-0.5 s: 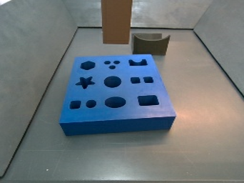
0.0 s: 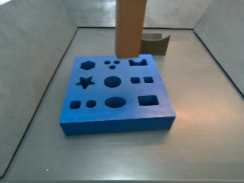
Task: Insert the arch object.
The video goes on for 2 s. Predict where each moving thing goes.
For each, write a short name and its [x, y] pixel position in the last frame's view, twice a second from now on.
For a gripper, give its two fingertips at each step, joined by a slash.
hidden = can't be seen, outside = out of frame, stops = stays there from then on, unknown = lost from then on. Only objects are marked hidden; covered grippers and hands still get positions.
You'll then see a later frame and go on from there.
brown arch peg: [130, 21] [137, 31] [140, 36] [142, 39] [144, 43]
robot gripper: outside [128, 24]/[153, 21] [129, 27]/[154, 24] [131, 31]/[156, 29] [133, 34]/[158, 33]

